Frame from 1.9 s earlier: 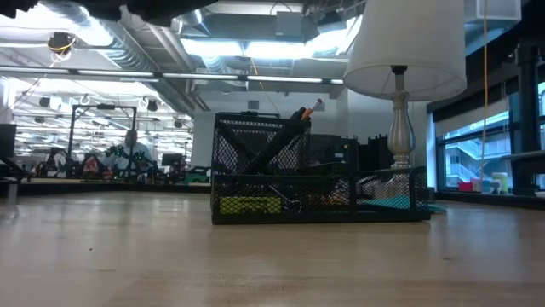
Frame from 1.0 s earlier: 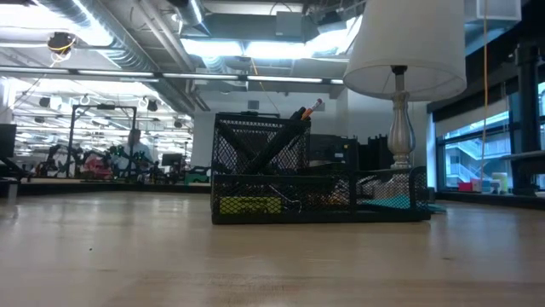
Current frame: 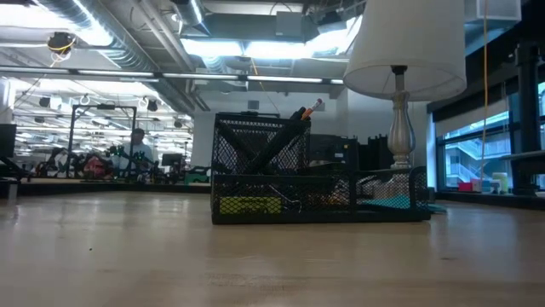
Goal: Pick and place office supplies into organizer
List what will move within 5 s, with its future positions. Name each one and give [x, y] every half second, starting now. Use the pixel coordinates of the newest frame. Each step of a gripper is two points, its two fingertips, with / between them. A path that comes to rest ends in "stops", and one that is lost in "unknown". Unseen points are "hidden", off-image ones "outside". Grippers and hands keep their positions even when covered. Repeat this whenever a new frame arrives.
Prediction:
orange pencil: hidden [250, 13] [259, 19] [250, 41] [247, 72] [249, 95] [249, 115] [246, 122] [244, 128] [244, 130] [239, 136]
robot's left gripper: outside [251, 28]/[250, 29] [222, 42]/[221, 44] [213, 7]/[212, 9] [223, 35]/[221, 38] [227, 52]/[225, 54] [231, 73]/[229, 75] [233, 82]/[229, 85] [235, 89]/[226, 97] [222, 44]/[216, 56] [204, 5]/[203, 2]
robot's right gripper: outside outside [499, 36]/[459, 45] [501, 134]/[469, 122] [486, 132]/[459, 122] [486, 132]/[459, 122] [483, 131]/[457, 121] [478, 129]/[454, 119] [478, 129]/[454, 119] [483, 133]/[455, 120] [527, 148]/[480, 136]

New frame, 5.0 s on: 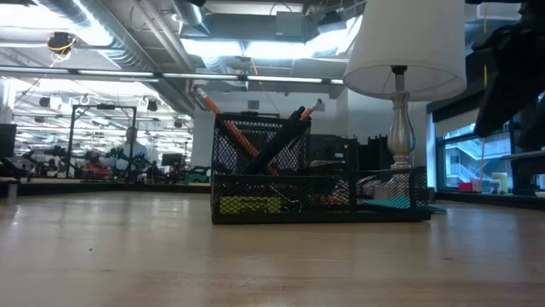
robot's left gripper: [204, 5]/[203, 2] [228, 55]/[229, 54] [244, 83]/[244, 81] [237, 102]/[237, 101] [241, 100]/[242, 99] [253, 129]/[254, 128] [258, 127]/[258, 127] [263, 120]/[264, 120] [268, 145]/[266, 144] [270, 160]/[267, 160] [273, 169]/[270, 169]
robot's right gripper: [527, 148]/[480, 136] [462, 154]/[435, 132] [446, 161]/[425, 139] [450, 163]/[427, 146] [412, 138]/[398, 133] [393, 103]/[380, 106] [394, 102]/[380, 105] [395, 103]/[380, 105] [389, 106]/[377, 107] [384, 109]/[375, 110] [383, 109]/[375, 110]

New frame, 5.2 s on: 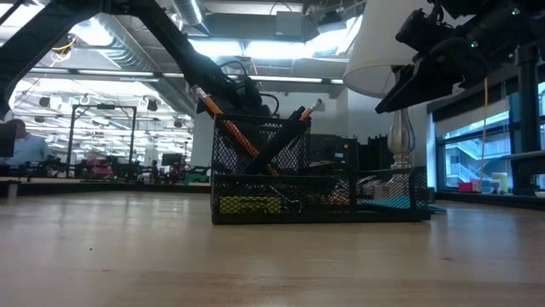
black binder clip: hidden hidden hidden hidden hidden hidden [279, 68] [280, 87] [279, 138] [280, 166] [281, 183]
robot's left gripper: [273, 170]/[270, 169] [272, 186]/[269, 186] [270, 192]/[267, 191] [271, 191]/[270, 191] [270, 190]/[270, 190] [265, 145]/[265, 145] [284, 60]/[284, 60] [288, 52]/[288, 52] [285, 140]/[285, 140] stops
robot's right gripper: [383, 109]/[375, 110] [384, 110]/[376, 111] [384, 111]/[376, 111] [386, 113]/[377, 113] [386, 113]/[377, 113] [389, 116]/[379, 116] [392, 120]/[382, 119] [394, 122]/[384, 121] [401, 129]/[391, 128] stops

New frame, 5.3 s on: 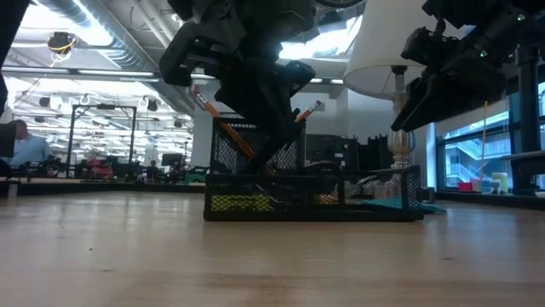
robot's left gripper: [291, 141]/[286, 141] [286, 51]/[281, 49] [279, 66]/[277, 64] [270, 83]/[269, 82] [251, 100]/[250, 99] [245, 103]/[243, 102] [244, 104]/[243, 103] stops
robot's right gripper: [401, 129]/[391, 129] [393, 121]/[386, 123] [362, 105]/[360, 111] [345, 129]/[353, 132] [331, 162]/[342, 162] [326, 198]/[339, 193] [321, 201]/[335, 198] [319, 206]/[331, 203] [321, 207]/[335, 204] [326, 207]/[333, 205] [324, 206]/[330, 205]

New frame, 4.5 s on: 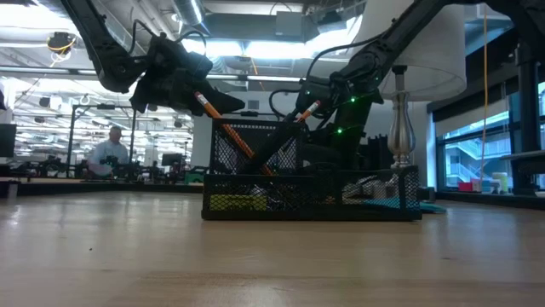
yellow-handled scissors: [341, 199] [339, 199] [337, 180] [332, 135] [329, 106] [329, 103] [328, 102] [327, 101] [321, 96] [322, 98] [319, 103]
robot's left gripper: [244, 105]/[243, 104] [243, 107]/[242, 106] [243, 107]/[242, 106] [244, 107]/[242, 105] [256, 93]/[254, 84] [271, 90]/[272, 74] [273, 95]/[276, 77] [275, 95]/[280, 79] [283, 87]/[288, 69] [290, 92]/[293, 81] [292, 85]/[293, 83]
robot's right gripper: [326, 207]/[333, 205] [324, 206]/[330, 204] [320, 185]/[325, 184] [314, 123]/[318, 124] [320, 105]/[322, 103] [319, 102]/[321, 100] [319, 102]/[321, 100] [317, 100]/[319, 98] [312, 96]/[314, 94] stops

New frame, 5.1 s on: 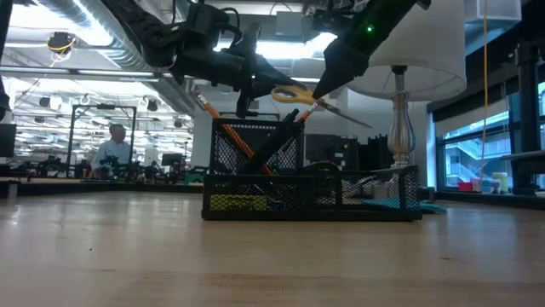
yellow-handled scissors: [318, 104] [313, 101] [289, 90] [259, 76] [247, 69] [242, 96] [241, 114] [240, 118] [236, 122] [231, 124] [231, 124]
robot's left gripper: [292, 85]/[293, 83] [290, 86]/[291, 84] [274, 67]/[274, 66] [260, 32]/[260, 30] [244, 9]/[243, 7] [243, 52]/[242, 51] [247, 77]/[246, 76] [249, 81]/[246, 78] [251, 71]/[245, 68] [246, 65]/[243, 60] [243, 82]/[242, 79]
robot's right gripper: [313, 97]/[315, 95] [329, 109]/[331, 103] [380, 118]/[384, 112] [395, 150]/[398, 140] [396, 162]/[401, 151] [390, 161]/[396, 151] [388, 160]/[394, 150] [388, 160]/[394, 150] [390, 161]/[392, 150] [393, 162]/[389, 163] [408, 182]/[397, 183]

